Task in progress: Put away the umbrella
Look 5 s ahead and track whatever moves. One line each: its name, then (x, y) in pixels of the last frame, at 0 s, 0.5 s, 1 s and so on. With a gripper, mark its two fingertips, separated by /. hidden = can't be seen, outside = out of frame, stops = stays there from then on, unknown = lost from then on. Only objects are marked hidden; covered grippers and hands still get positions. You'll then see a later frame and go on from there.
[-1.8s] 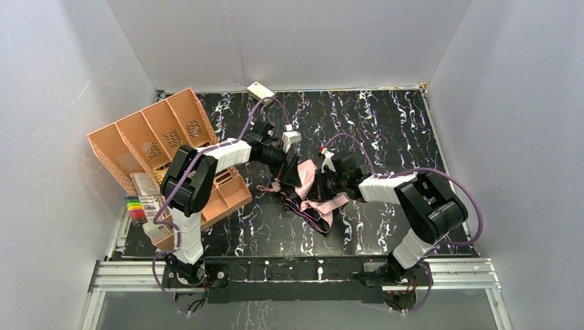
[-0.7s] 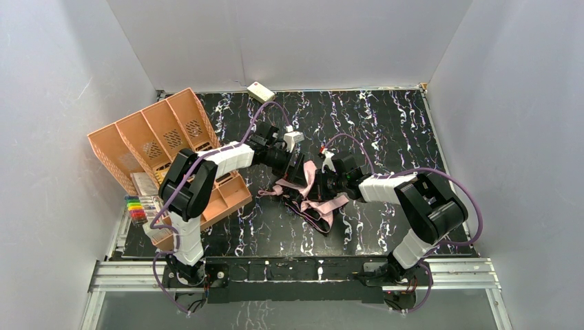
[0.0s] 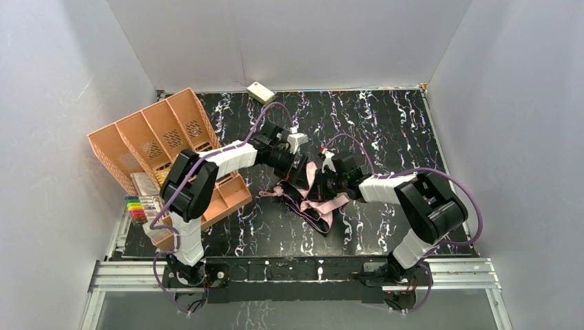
robot's left gripper: (298, 182)/(310, 190) (297, 184)/(308, 195) (300, 194)/(303, 198) (301, 193)/(304, 199) (302, 187)/(305, 193) (298, 183)/(300, 190) (298, 180)/(300, 187) (299, 179)/(300, 186) (299, 179)/(301, 186) (298, 181)/(300, 187) (291, 173)/(296, 185)
robot's right gripper: (307, 198)/(307, 198) (307, 198)/(307, 198) (310, 205)/(311, 205) (332, 188)/(342, 190) (339, 164)/(353, 167) (327, 148)/(343, 143) (312, 163)/(322, 154) (305, 176)/(313, 167) (305, 182)/(312, 173) (305, 183)/(310, 178) (307, 186)/(311, 180)

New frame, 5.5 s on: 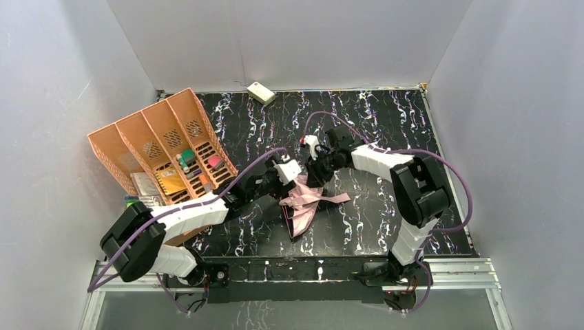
pink and black folded umbrella: (302, 201) (299, 201) (300, 203) (302, 205) (303, 206) (304, 207) (305, 204) (306, 197) (307, 192) stops
robot's left gripper: (284, 167)/(292, 180) (263, 152)/(277, 165) (275, 144)/(289, 164) (288, 161)/(295, 181) (297, 173)/(300, 191) (298, 183)/(301, 201) (300, 192)/(301, 199) (299, 191)/(300, 198) (298, 183)/(301, 190) stops
robot's right gripper: (307, 187)/(311, 181) (305, 189)/(309, 181) (304, 190)/(306, 182) (311, 192)/(312, 185) (311, 193)/(312, 186) (311, 193)/(312, 186) (312, 195)/(313, 184) (319, 189)/(328, 176) (323, 192)/(340, 195) (318, 176)/(331, 184) (319, 173)/(328, 182)

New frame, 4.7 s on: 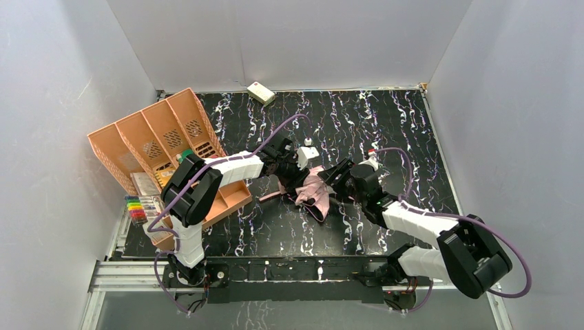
robot's left gripper: (298, 181)/(301, 189) (298, 181)/(301, 189) (298, 180)/(301, 187) (298, 179)/(301, 186) (294, 174)/(297, 181) (293, 166)/(296, 174) (294, 164)/(298, 171) (292, 156)/(295, 164) stops
robot's right gripper: (320, 172)/(330, 180) (322, 176)/(325, 179) (324, 169)/(324, 169) (325, 179)/(325, 179) (324, 191)/(324, 191) (329, 217)/(329, 217) (332, 219)/(332, 219) (329, 220)/(335, 219) (331, 195)/(339, 194) (327, 200)/(329, 200) (341, 222)/(343, 222)

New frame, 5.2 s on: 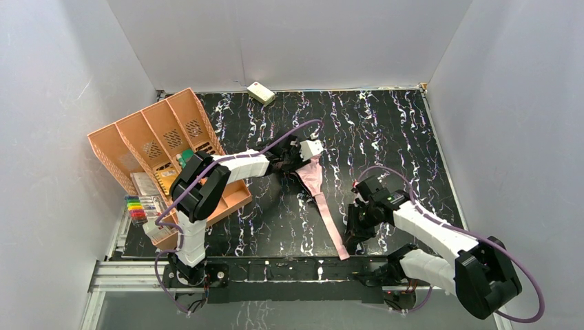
pink and black folded umbrella: (309, 181) (309, 183) (315, 199) (315, 202) (315, 204) (314, 205) (313, 206) (312, 207) (310, 208) (306, 207) (300, 203)
robot's left gripper: (292, 155)/(295, 163) (293, 158)/(297, 166) (304, 171)/(306, 180) (306, 173)/(307, 182) (305, 175)/(306, 184) (304, 176)/(304, 185) (304, 176)/(304, 185) (302, 177)/(303, 186) (295, 176)/(298, 193) (273, 164)/(283, 182) (265, 154)/(278, 170)
robot's right gripper: (343, 241)/(346, 241) (335, 190)/(349, 193) (335, 149)/(351, 148) (316, 154)/(324, 142) (310, 175)/(315, 164) (310, 182)/(315, 171) (313, 183)/(317, 172) (314, 187)/(318, 180) (312, 193)/(317, 185) (310, 195)/(316, 184) (310, 192)/(315, 180)

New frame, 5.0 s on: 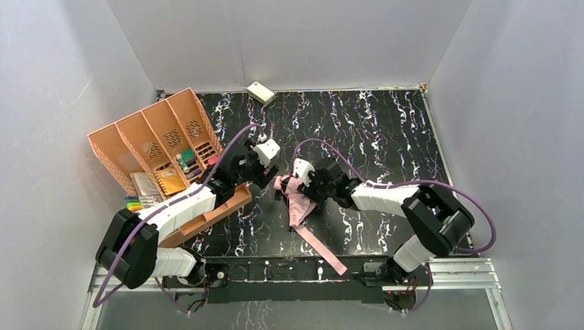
pink and black folded umbrella: (300, 203) (300, 203) (300, 204) (300, 205) (300, 205) (301, 205) (303, 203) (306, 201) stops
robot's left gripper: (261, 155)/(274, 171) (277, 153)/(286, 170) (289, 169)/(294, 187) (296, 176)/(298, 194) (298, 184)/(300, 200) (299, 191)/(300, 200) (299, 191)/(299, 200) (296, 188)/(297, 199) (298, 183)/(299, 194) stops
robot's right gripper: (309, 194)/(315, 182) (310, 193)/(314, 181) (310, 195)/(313, 183) (311, 196)/(313, 184) (311, 196)/(313, 184) (312, 196)/(314, 184) (314, 200)/(321, 180) (328, 189)/(346, 178) (322, 170)/(338, 161) (314, 179)/(322, 166) (311, 195)/(316, 182)

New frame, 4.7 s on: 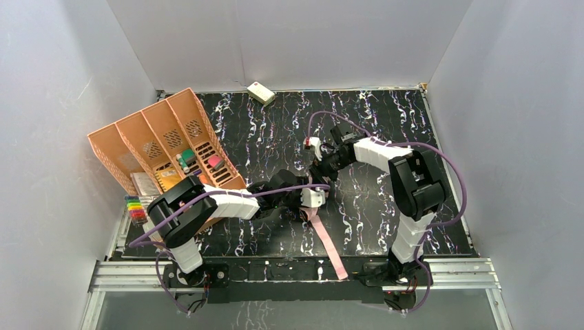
robot's left gripper: (299, 181)/(300, 192) (298, 182)/(299, 192) (291, 179)/(295, 198) (264, 168)/(279, 185) (274, 160)/(286, 177) (290, 168)/(295, 184) (299, 181)/(301, 197) (302, 193)/(302, 195) stops
robot's right gripper: (310, 194)/(315, 180) (311, 194)/(315, 186) (310, 197)/(314, 186) (310, 194)/(315, 182) (312, 193)/(315, 181) (313, 195)/(315, 183) (313, 196)/(315, 183) (314, 196)/(316, 183) (317, 200)/(323, 180) (332, 184)/(352, 175) (321, 170)/(338, 159)

